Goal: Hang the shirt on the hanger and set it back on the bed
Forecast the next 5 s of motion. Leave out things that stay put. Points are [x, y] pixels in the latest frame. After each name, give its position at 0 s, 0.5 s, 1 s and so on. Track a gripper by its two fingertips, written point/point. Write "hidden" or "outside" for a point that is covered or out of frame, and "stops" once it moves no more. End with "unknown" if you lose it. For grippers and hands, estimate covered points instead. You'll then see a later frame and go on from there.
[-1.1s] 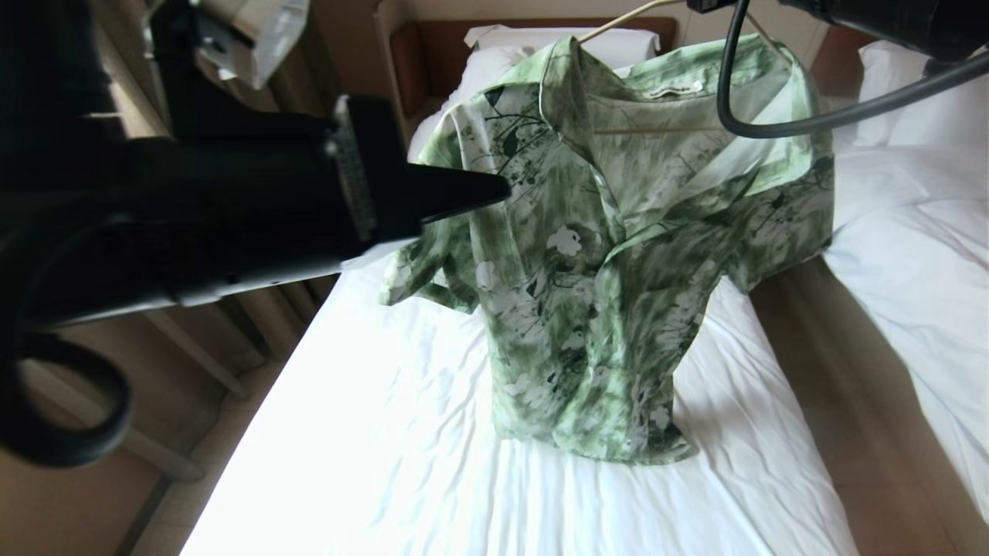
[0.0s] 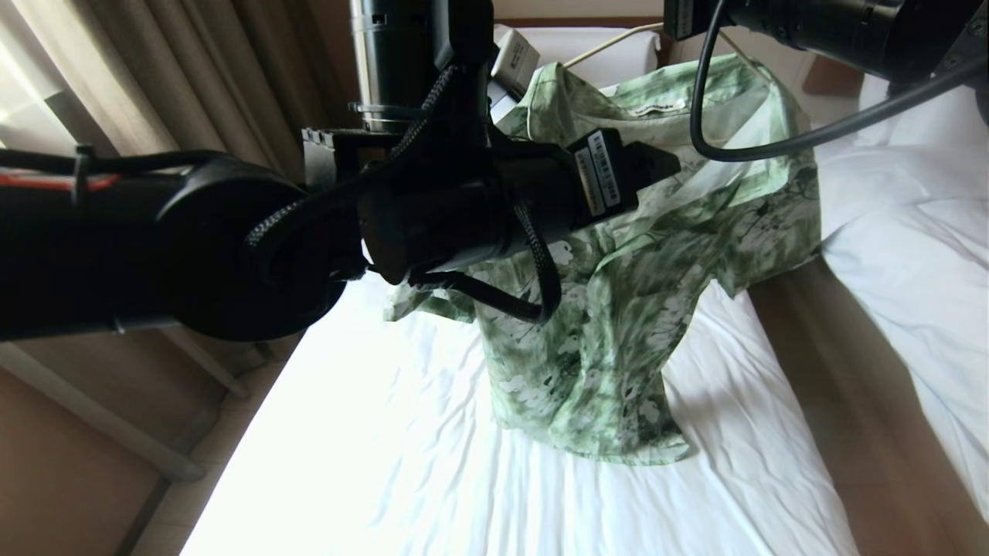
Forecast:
green floral shirt: [612, 246] [607, 242] [604, 242] [592, 242] [576, 239] [559, 235] [542, 230] [558, 249] [591, 294] [640, 387] [636, 395]
gold wire hanger: [652, 93] [655, 87] [654, 90] [649, 93] [637, 99] [620, 106] [604, 112] [600, 131] [589, 157] [585, 195] [628, 320]
robot's left gripper: [585, 202]/[671, 171] [529, 163]/[614, 139] [537, 153]/[585, 141] [545, 127]/[546, 126] [382, 112]/[383, 112] [292, 165]/[293, 165] [294, 124]/[295, 124] [359, 174]/[361, 173] [335, 210]/[370, 197] [229, 281]/[232, 280] [90, 341]/[92, 340]
robot's right gripper: outside outside outside outside outside outside outside [627, 8]/[629, 7] [609, 41]/[611, 40] [586, 99]/[588, 98] [605, 249]/[606, 248]

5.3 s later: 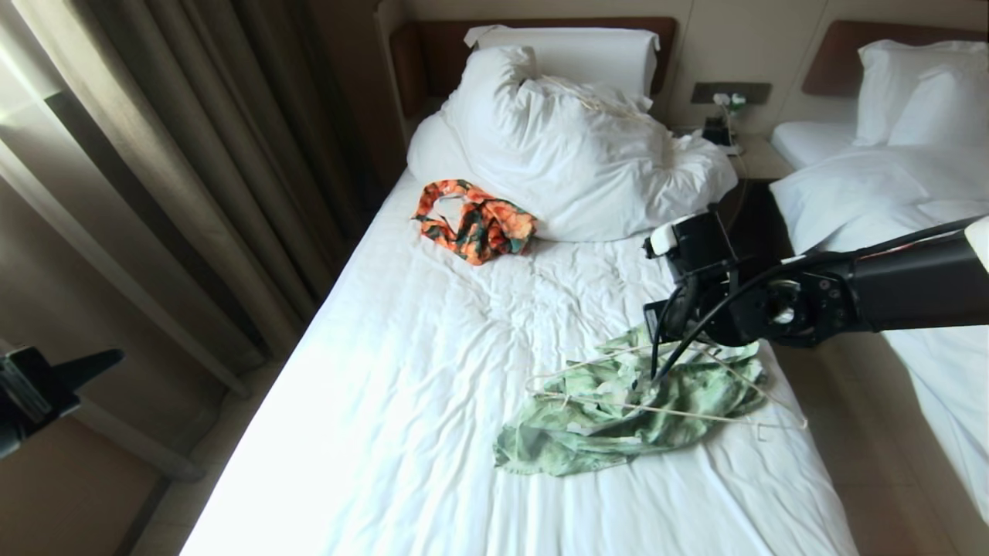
gold wire hanger: [651, 386] [637, 421] stops
robot's left gripper: [111, 360]/[112, 359] [112, 374]/[113, 373] [106, 379]/[107, 379] [185, 344]/[186, 344] [94, 373]/[95, 373] outside outside outside stops
robot's right gripper: [661, 311]/[663, 310] [649, 342]/[677, 336] [661, 360]/[694, 353] [747, 300]/[748, 300] outside outside outside outside outside outside outside

